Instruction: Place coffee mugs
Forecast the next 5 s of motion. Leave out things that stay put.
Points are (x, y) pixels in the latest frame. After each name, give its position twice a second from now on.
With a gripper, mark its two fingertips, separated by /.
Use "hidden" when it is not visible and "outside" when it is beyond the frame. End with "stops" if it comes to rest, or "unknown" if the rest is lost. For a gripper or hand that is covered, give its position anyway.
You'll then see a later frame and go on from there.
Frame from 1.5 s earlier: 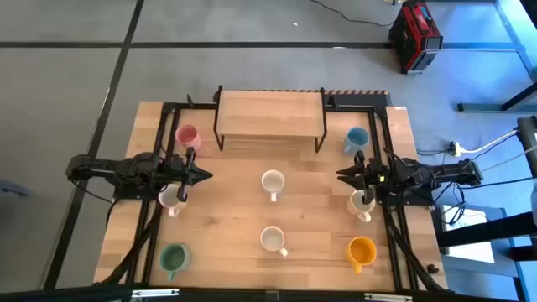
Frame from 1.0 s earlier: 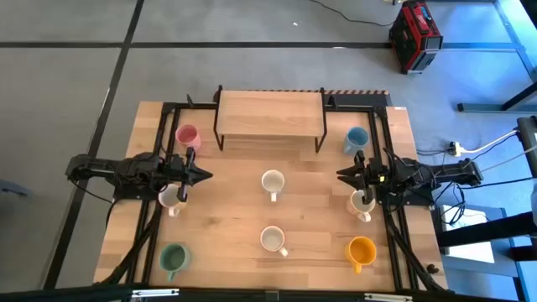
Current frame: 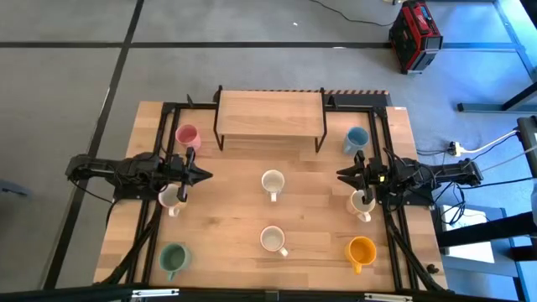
robot's left gripper: (213, 176)/(213, 176) (213, 173)/(213, 173) (210, 161)/(210, 161) (204, 148)/(204, 148) (205, 148)/(205, 148) (204, 145)/(204, 145) stops
robot's right gripper: (338, 178)/(337, 174) (338, 173)/(338, 169) (344, 153)/(343, 153) (344, 148)/(343, 147) (315, 153)/(316, 150) (295, 167)/(297, 158) (292, 192)/(293, 180) (281, 209)/(283, 198) (272, 209)/(275, 197) (265, 207)/(269, 196) (261, 202)/(264, 195)

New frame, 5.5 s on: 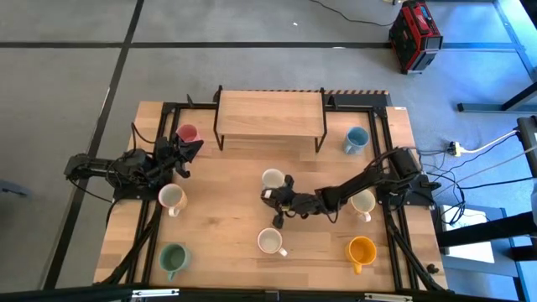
white patterned mug: (273, 181) (277, 177) (289, 154) (300, 128) (308, 105) (312, 87) stops
robot's right gripper: (261, 199)/(261, 199) (266, 195)/(266, 195) (282, 167)/(282, 167) (293, 141)/(293, 141) (304, 113)/(304, 113) (304, 98)/(304, 98) (304, 103)/(304, 103) (305, 107)/(305, 106) (308, 108)/(308, 105) (311, 107)/(312, 100) (321, 109)/(323, 101)

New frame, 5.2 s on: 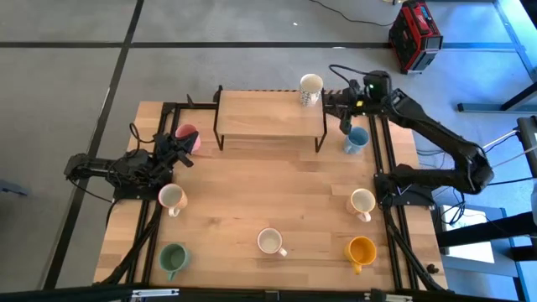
white mug with reddish rim: (270, 241) (270, 241) (270, 241) (270, 241) (270, 241) (270, 238) (271, 224) (271, 209) (274, 182) (279, 135) (278, 138)
robot's left gripper: (198, 132)/(198, 132) (199, 134)/(199, 134) (208, 146)/(208, 146) (210, 153)/(210, 153) (211, 155)/(211, 155) (211, 155)/(211, 155) (211, 154)/(211, 154) (211, 154)/(211, 154) (211, 154)/(211, 154) (209, 150)/(209, 150) (203, 139)/(203, 141)
robot's right gripper: (325, 112)/(327, 105) (320, 152)/(318, 143) (311, 192)/(310, 184) (301, 230)/(299, 221) (291, 256)/(289, 247) (281, 263)/(279, 254) (275, 261)/(274, 260) (270, 248)/(270, 248) (269, 198)/(269, 198) (275, 157)/(275, 156) (277, 165)/(277, 164)

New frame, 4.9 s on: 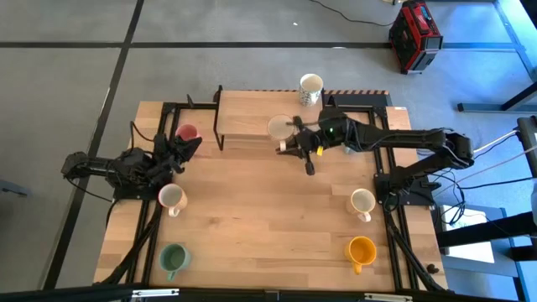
white mug with reddish rim: (281, 132) (267, 163) (262, 175) (261, 179) stops
robot's left gripper: (202, 139)/(202, 140) (207, 144)/(207, 147) (209, 149)/(209, 153) (210, 151)/(209, 155) (211, 152)/(210, 156) (212, 154)/(211, 158) (213, 159)/(213, 163) (236, 183)/(237, 188) (246, 189)/(248, 194) (246, 174)/(249, 178) (241, 186)/(244, 190)
robot's right gripper: (277, 156)/(277, 156) (265, 186)/(265, 186) (257, 195)/(257, 195) (258, 197)/(258, 197) (256, 199)/(256, 198) (259, 201)/(259, 194) (279, 198)/(279, 190) (281, 173)/(282, 165) (273, 173)/(274, 165) (271, 183)/(272, 175) (273, 191)/(272, 183)

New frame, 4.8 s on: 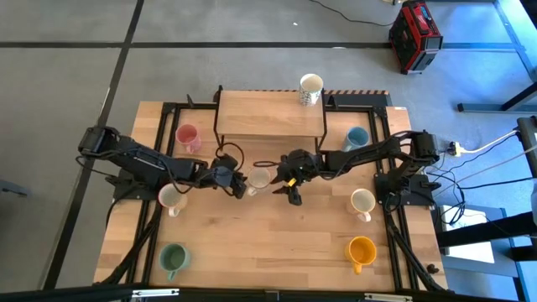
white mug with reddish rim: (258, 180) (259, 180) (259, 180) (259, 180) (259, 180) (259, 180) (268, 181) (281, 157) (290, 124) (287, 99) (284, 89)
robot's left gripper: (244, 176)/(247, 179) (247, 198)/(249, 203) (251, 194)/(254, 199) (247, 184)/(254, 192) (251, 187)/(257, 195) (252, 189)/(256, 193) (260, 193)/(261, 196) (278, 169)/(280, 172) (282, 124)/(285, 126) (286, 110)/(289, 111) (282, 98)/(285, 100)
robot's right gripper: (272, 191)/(271, 183) (273, 191)/(272, 183) (273, 191)/(272, 183) (274, 192)/(273, 183) (273, 190)/(273, 182) (273, 190)/(273, 182) (279, 188)/(278, 180) (313, 166)/(312, 156) (337, 151)/(338, 141) stops

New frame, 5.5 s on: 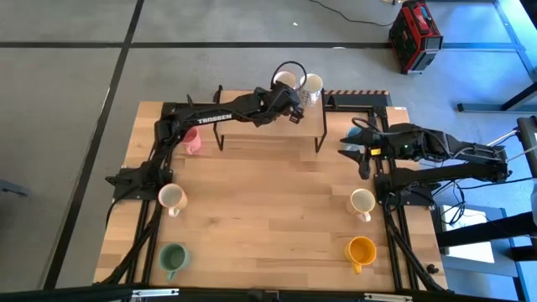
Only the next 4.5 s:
robot's left gripper: (284, 100)/(287, 101) (285, 101)/(288, 103) (285, 102)/(291, 105) (287, 102)/(293, 106) (289, 101)/(295, 105) (289, 108)/(294, 114) (282, 145)/(283, 152) (249, 155)/(250, 162) (229, 161)/(230, 169) (229, 158)/(230, 166)
robot's right gripper: (338, 151)/(341, 141) (338, 150)/(341, 141) (338, 150)/(341, 141) (338, 150)/(341, 141) (338, 150)/(341, 141) (338, 151)/(340, 142) (331, 158)/(334, 146) (317, 165)/(320, 153) (314, 179)/(316, 170) (332, 202)/(339, 192)

